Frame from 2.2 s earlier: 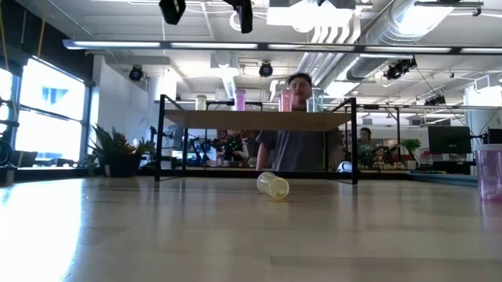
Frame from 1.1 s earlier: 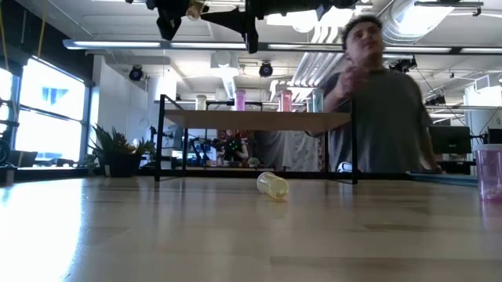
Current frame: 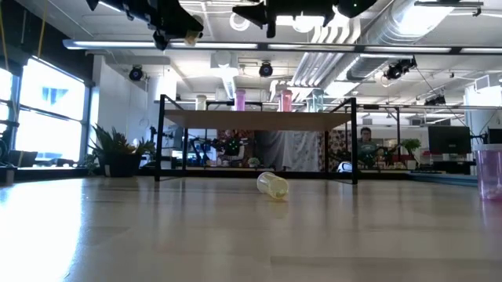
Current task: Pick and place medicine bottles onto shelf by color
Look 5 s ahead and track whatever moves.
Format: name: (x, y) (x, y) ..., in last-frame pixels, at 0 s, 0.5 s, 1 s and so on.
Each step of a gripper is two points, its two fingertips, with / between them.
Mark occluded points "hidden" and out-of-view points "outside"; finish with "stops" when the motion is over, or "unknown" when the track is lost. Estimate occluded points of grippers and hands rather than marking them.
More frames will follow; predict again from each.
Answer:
yellow medicine bottle: (193, 32) (195, 41) (198, 50) (201, 44) (203, 41) (203, 41) (203, 41) (203, 42) (203, 41) (204, 40) (201, 57)
robot's left gripper: (202, 35)/(203, 31) (202, 45)/(204, 40) (206, 53)/(207, 49) (210, 46)/(211, 42) (212, 41)/(213, 37) (212, 41)/(213, 37) (211, 43)/(213, 37) (210, 45)/(213, 35) (206, 47)/(209, 35) (195, 35)/(198, 24) (177, 18)/(180, 3)
robot's right gripper: outside/(233, 7) outside (209, 11)/(213, 25) (201, 21)/(206, 36) (200, 22)/(203, 33) (200, 23)/(202, 31) (200, 24)/(202, 31) (200, 24)/(202, 31) (201, 26)/(203, 33) stops

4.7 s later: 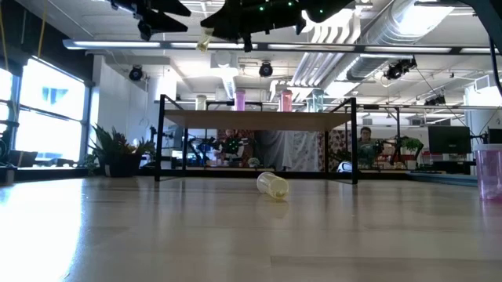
yellow medicine bottle: (205, 39) (199, 68) (197, 83) (196, 85) (196, 91) (196, 99) stops
robot's left gripper: (188, 29)/(191, 16) (174, 14)/outside (172, 20)/(175, 6) (172, 20)/(176, 6) (172, 21)/(175, 7) (172, 20)/(175, 7) (172, 21)/(175, 7) (171, 23)/(175, 9) (171, 23)/(174, 9) (167, 33)/(170, 19) (148, 56)/(154, 42)
robot's right gripper: (202, 24)/(205, 29) (196, 50)/(199, 54) (191, 67)/(194, 70) (190, 63)/(193, 65) (188, 81)/(193, 83) (190, 87)/(195, 88) (190, 91)/(195, 93) (188, 91)/(196, 94) (189, 85)/(198, 88) (193, 69)/(201, 74) (207, 55)/(215, 62)

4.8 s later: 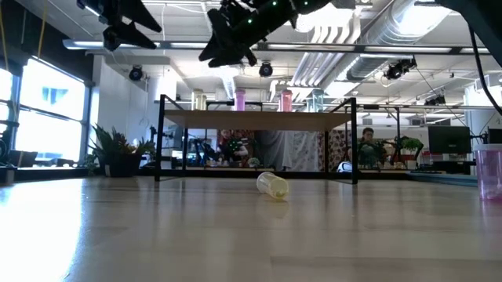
robot's left gripper: (157, 47)/(162, 32) (149, 52)/(154, 37) (139, 40)/(140, 19) (126, 36)/(122, 11) (83, 45)/(76, 11) (6, 81)/(3, 47) outside outside outside outside outside
robot's right gripper: (200, 58)/(209, 65) (212, 46)/(221, 56) (223, 43)/(235, 57) (267, 60)/(279, 72) (292, 84)/(307, 93) (275, 89)/(290, 97) (279, 96)/(289, 102) stops

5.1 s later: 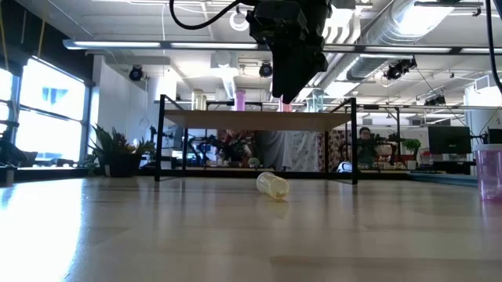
pink medicine bottle: hidden hidden hidden (74, 26) hidden hidden hidden hidden (245, 4) stops
robot's left gripper: outside outside outside (92, 49)/(94, 38) (154, 3)/outside outside outside outside (250, 12)/(253, 5) stops
robot's right gripper: (277, 98)/(286, 104) (265, 88)/(274, 98) (228, 31)/(237, 52) outside/(208, 16) outside outside outside outside outside outside outside

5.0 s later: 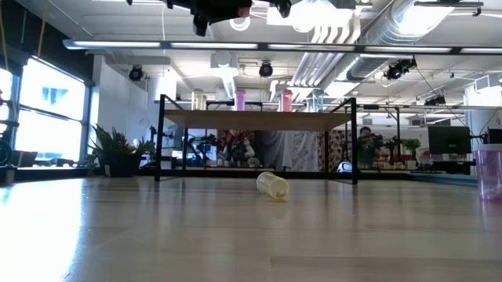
pink medicine bottle: (245, 5) (256, 13) hidden hidden (301, 66) (291, 89) (288, 96) stops
robot's left gripper: (249, 12)/(252, 6) (245, 19)/(252, 7) (241, 23)/(250, 12) (237, 29)/(247, 19) (235, 32)/(245, 22) (235, 32)/(245, 23) (235, 32)/(245, 23) (235, 32)/(245, 23) (235, 32)/(245, 23) (235, 32)/(245, 23) (234, 36)/(244, 28)
robot's right gripper: outside outside/(253, 6) outside (313, 25)/(316, 29) (296, 53)/(299, 58) (284, 74)/(287, 78) (282, 89)/(284, 92) (283, 92)/(286, 94) (283, 93)/(288, 97) (287, 76)/(291, 81) (319, 65)/(322, 76)

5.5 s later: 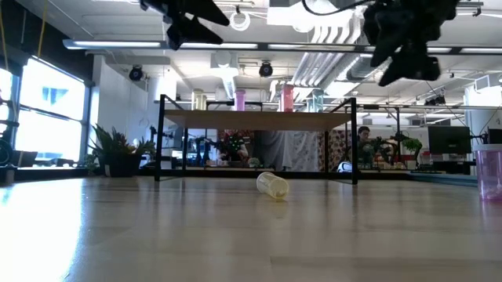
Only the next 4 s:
robot's left gripper: (224, 42)/(230, 26) (174, 54)/(178, 29) (82, 49)/(94, 11) outside outside outside outside outside (94, 159)/(105, 141)
robot's right gripper: (371, 69)/(379, 86) (430, 72)/(445, 89) (407, 81)/(422, 95) (400, 77)/(412, 92) (393, 81)/(405, 95) (393, 81)/(404, 95) (392, 80)/(402, 94) (388, 68)/(396, 85) (355, 13)/(352, 39)

